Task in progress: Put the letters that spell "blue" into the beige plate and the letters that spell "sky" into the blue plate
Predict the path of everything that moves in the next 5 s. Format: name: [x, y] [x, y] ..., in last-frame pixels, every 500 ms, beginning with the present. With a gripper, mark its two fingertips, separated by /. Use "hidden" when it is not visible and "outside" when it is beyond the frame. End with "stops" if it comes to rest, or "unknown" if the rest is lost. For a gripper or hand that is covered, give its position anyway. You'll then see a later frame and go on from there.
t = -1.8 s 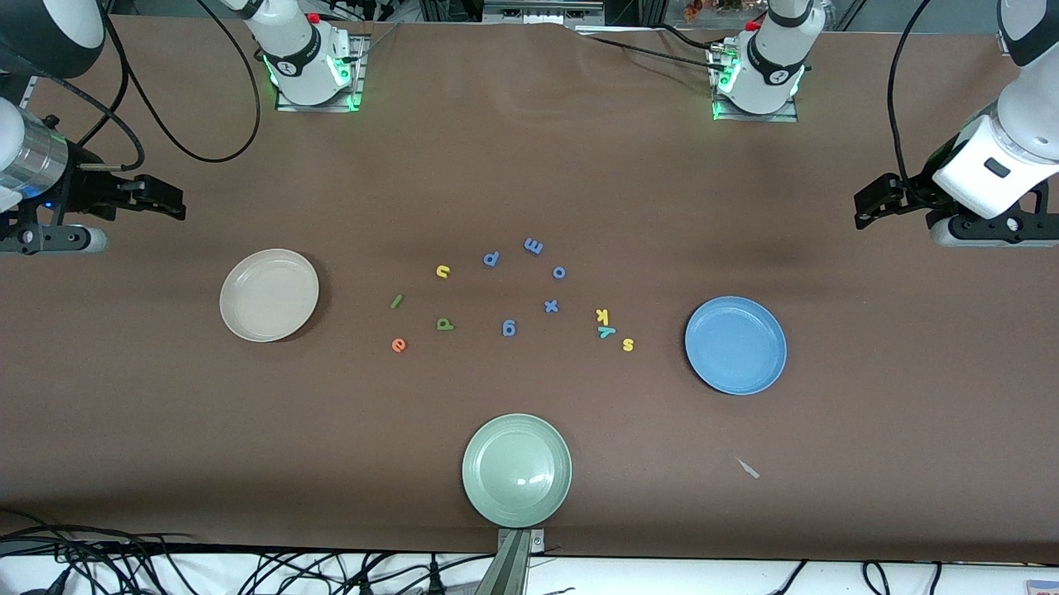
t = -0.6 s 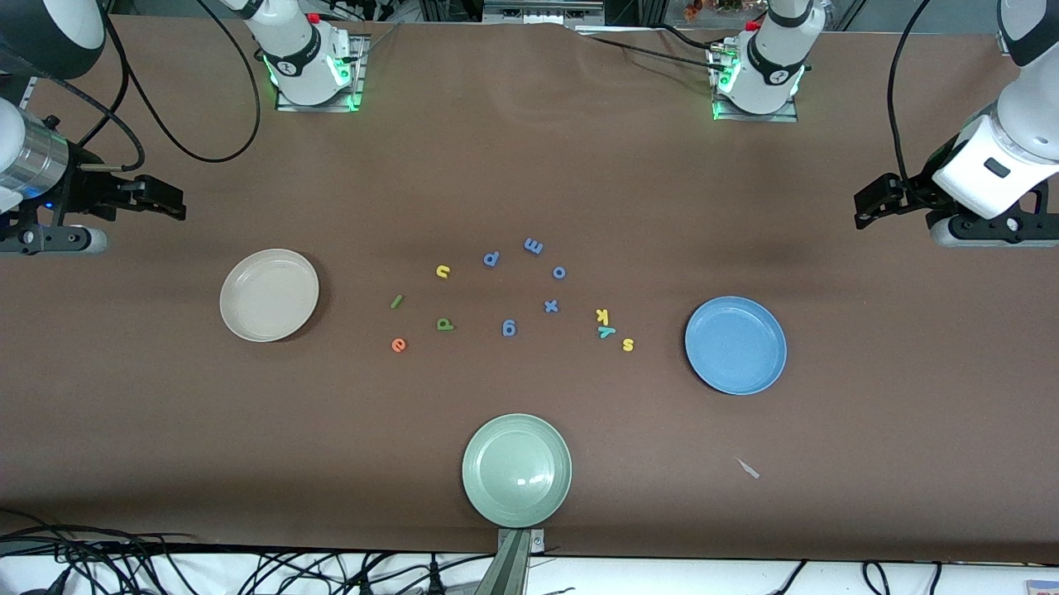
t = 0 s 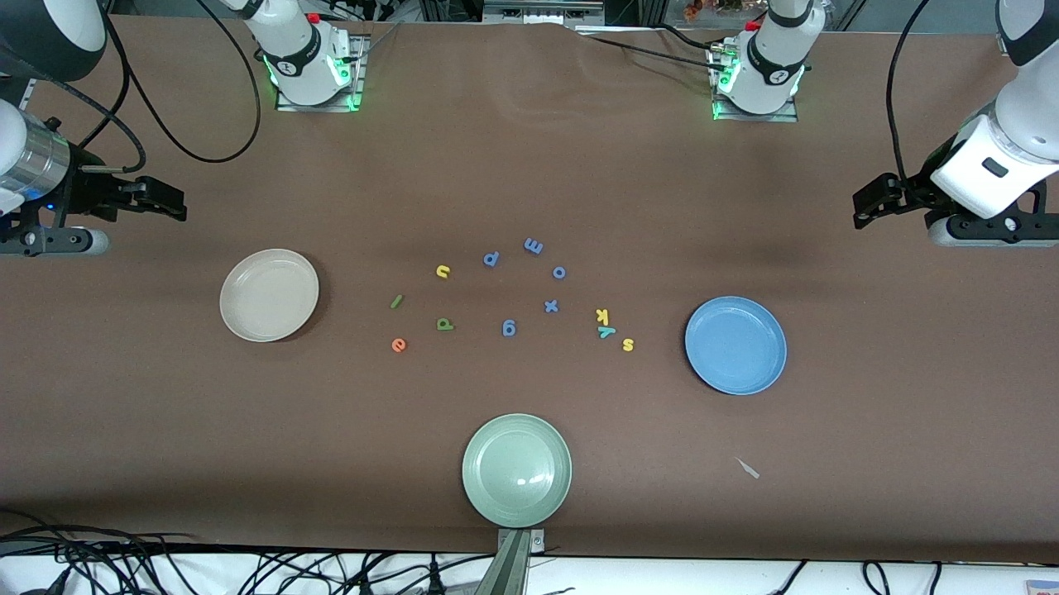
robot's left gripper: [858, 222]/[923, 222] [830, 219]/[894, 222] [825, 217]/[890, 221] [763, 242]/[822, 249] [659, 286]/[710, 285] [589, 304]/[635, 303] [588, 314]/[632, 312] [588, 318]/[628, 315] [589, 315]/[626, 314] [590, 320]/[606, 318] [598, 319]/[609, 318]
robot's right gripper: [119, 216]/[183, 216] [119, 216]/[182, 216] [119, 216]/[182, 216] [119, 216]/[182, 215] [119, 216]/[182, 215] [184, 246]/[244, 239] [284, 291]/[336, 281] [350, 310]/[397, 306] [371, 332]/[414, 328] [379, 340]/[421, 336] [385, 345]/[414, 343]

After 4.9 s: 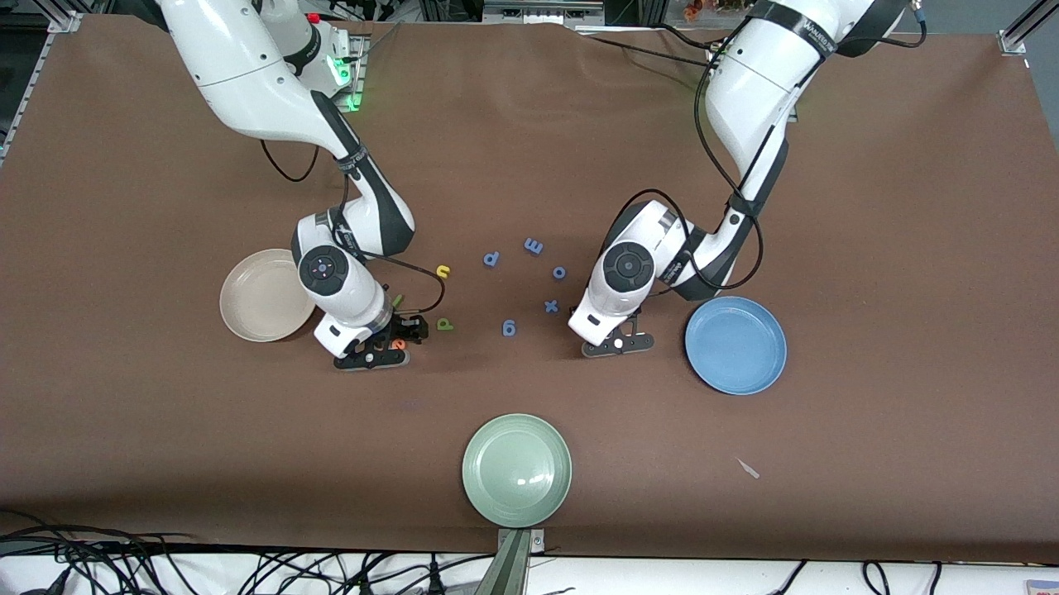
orange letter e: [399, 344] [388, 344] [378, 345] [367, 345] hidden [273, 309] hidden [273, 309] stops
robot's left gripper: [594, 320]/[605, 318] [633, 314]/[645, 313] [713, 328]/[725, 329] [702, 326]/[729, 329] [664, 323]/[710, 324] [603, 326]/[647, 321] [590, 329]/[621, 326] [591, 329]/[619, 326] [597, 329]/[614, 328] [640, 325]/[658, 323] [710, 347]/[729, 347]
robot's right gripper: [380, 344]/[418, 341] [390, 346]/[410, 344] [394, 346]/[407, 345] [359, 344]/[373, 342] [281, 313]/[294, 310] [268, 303]/[299, 298] [321, 295]/[363, 300] [370, 287]/[407, 305] [378, 286]/[412, 305] [392, 293]/[407, 301] [397, 297]/[400, 299]

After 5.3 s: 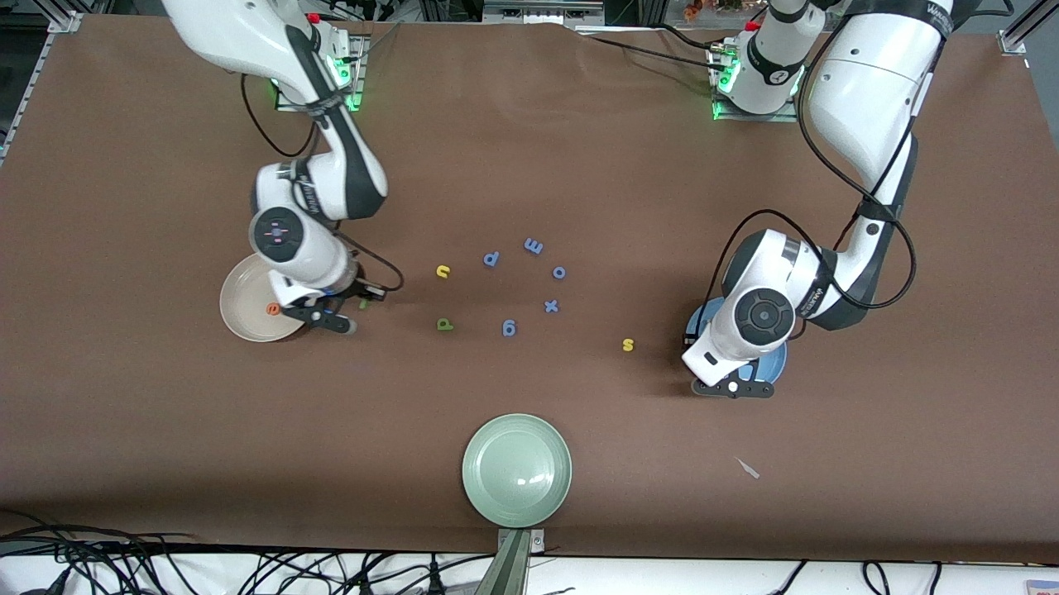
green letter l: [362, 304] [288, 301] [284, 304] [283, 304] [283, 304] [283, 304] [283, 304] [283, 304] [283, 304] [283, 304] hidden
yellow letter s: [627, 344] [627, 344] hidden hidden hidden hidden hidden hidden [740, 347] stops
robot's left gripper: [699, 348]/[728, 350] [649, 337]/[695, 342] [612, 335]/[653, 345] [618, 340]/[638, 345] [636, 342]/[646, 344] [722, 345]/[733, 349] [733, 335]/[763, 346] [766, 310]/[824, 327] [828, 255]/[896, 267] [839, 209]/[903, 214] [855, 211]/[921, 215]
robot's right gripper: [363, 295]/[367, 297] [289, 292]/[293, 292] [276, 288]/[305, 288] [351, 268]/[396, 276] [407, 268]/[447, 280] [419, 264]/[459, 277] [424, 266]/[456, 277] [435, 268]/[452, 273] [438, 270]/[449, 274] [405, 281]/[417, 284] [314, 294]/[327, 294]

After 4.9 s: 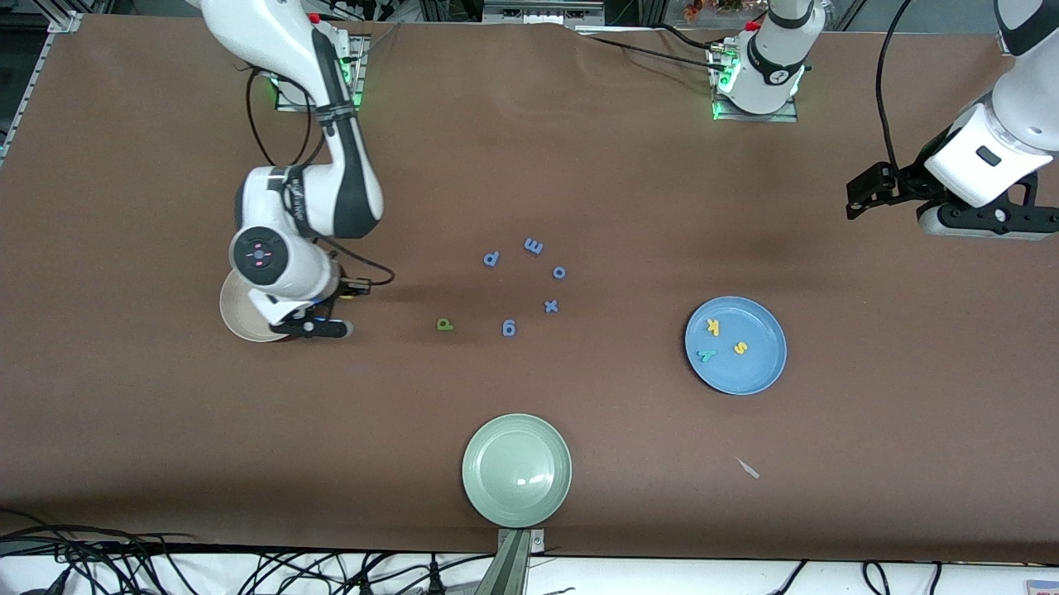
robot's right gripper: [339, 290]/[352, 291] [259, 300]/[272, 300] [263, 303]/[299, 303] [340, 302]/[383, 307] [393, 308]/[435, 315] [417, 319]/[459, 324] [425, 320]/[462, 325] [436, 322]/[457, 325] [440, 323]/[456, 325] [430, 325]/[447, 327] [355, 327]/[373, 325]

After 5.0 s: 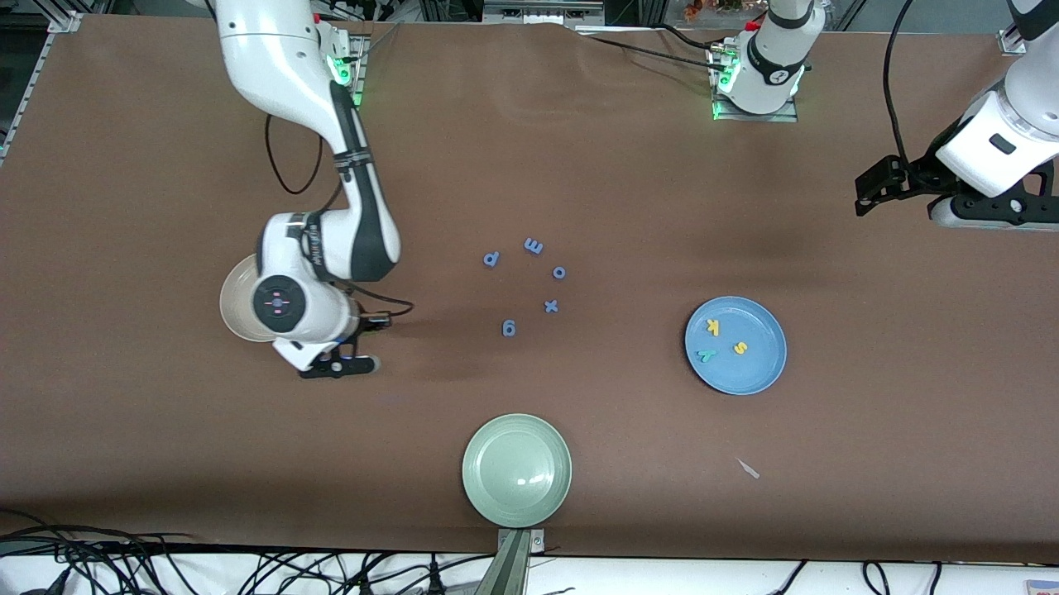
robot's right gripper: [355, 327]/[373, 325] [281, 306]/[298, 303] [260, 304]/[299, 296] [254, 314]/[299, 304] [249, 314]/[295, 304] [252, 314]/[298, 305] [245, 305]/[295, 300] [227, 284]/[281, 278] [165, 253]/[225, 250] [110, 223]/[173, 221] [99, 219]/[162, 219]

